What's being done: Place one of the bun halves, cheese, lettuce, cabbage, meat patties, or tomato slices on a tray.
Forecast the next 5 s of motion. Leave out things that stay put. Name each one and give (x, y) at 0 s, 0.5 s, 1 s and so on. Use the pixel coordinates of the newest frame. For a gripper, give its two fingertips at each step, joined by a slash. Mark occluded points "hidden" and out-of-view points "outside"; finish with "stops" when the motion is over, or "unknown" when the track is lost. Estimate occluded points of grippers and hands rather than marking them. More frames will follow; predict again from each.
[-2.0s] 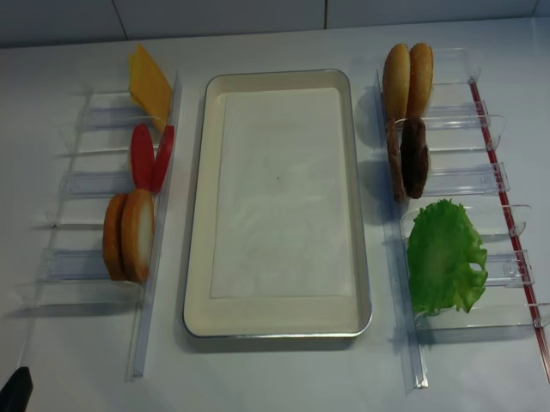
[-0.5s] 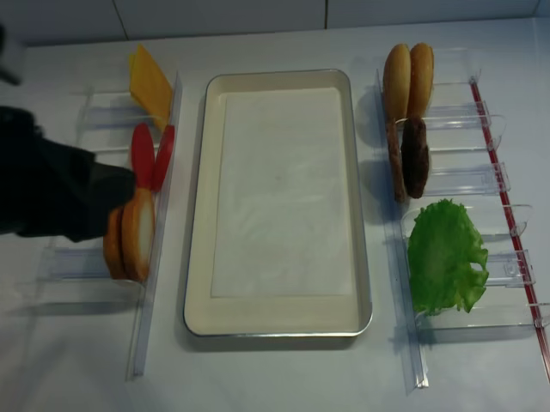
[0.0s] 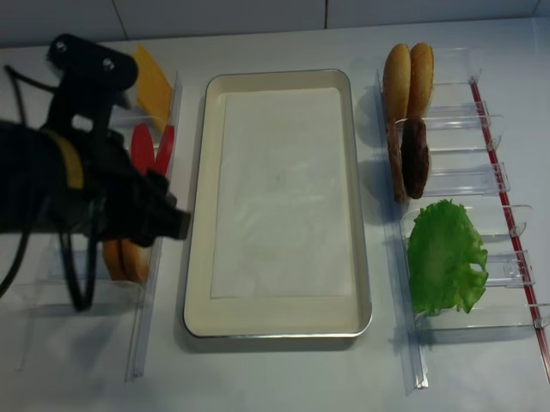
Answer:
bun half with pale cut face: (137, 235) (137, 235) (137, 235) (137, 235) (137, 235) (137, 235) (137, 236) (139, 233) (139, 228) (138, 224) (142, 218)
flat brown bun half: (116, 237) (116, 237) (116, 237) (116, 237) (116, 237) (116, 237) (116, 237) (115, 238) (116, 238) (127, 238) (130, 239)
black robot gripper: (187, 226)/(144, 237) (170, 217)/(131, 221) (160, 214)/(124, 213) (160, 219)/(125, 217) (159, 223)/(125, 221) (149, 222)/(126, 221) (146, 223)/(126, 222) (149, 222)/(128, 221) (149, 218)/(128, 217) (146, 214)/(126, 213) (148, 211)/(128, 211)

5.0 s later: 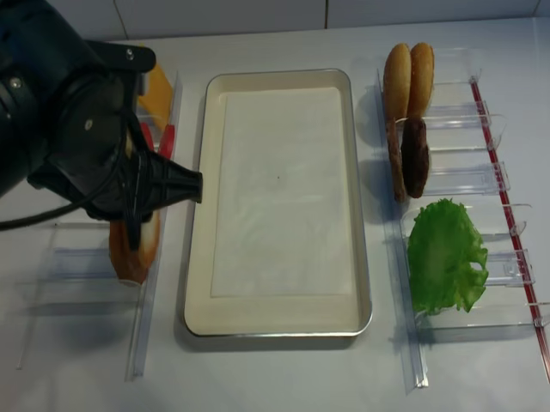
bun half with pale cut face: (142, 218) (218, 207) (272, 192) (288, 204) (287, 217) (284, 221) (281, 224) (280, 229) (278, 233) (274, 239) (273, 239)
black robot gripper: (148, 211)/(128, 211) (218, 202)/(200, 206) (267, 185)/(252, 195) (282, 195)/(268, 205) (281, 208)/(267, 217) (277, 211)/(264, 221) (276, 214)/(261, 224) (279, 215)/(258, 228) (282, 215)/(255, 231) (265, 222)/(232, 226) (267, 221)/(241, 215)

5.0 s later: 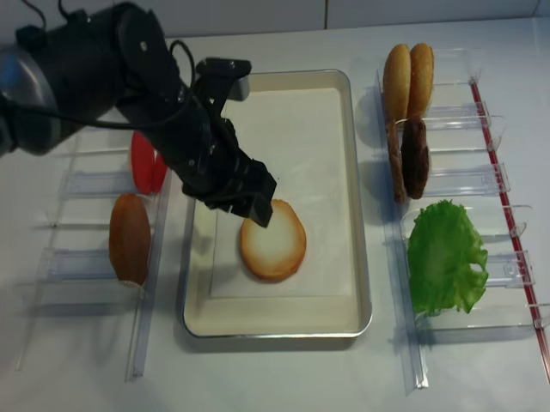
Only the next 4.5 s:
black robot gripper: (267, 221)/(242, 214) (192, 179)/(162, 184) (110, 152)/(80, 169) (8, 221)/(1, 243) (10, 386)/(7, 407) (24, 373)/(23, 392) (22, 373)/(22, 393) (40, 378)/(43, 395) (27, 369)/(32, 386) (28, 370)/(33, 387)

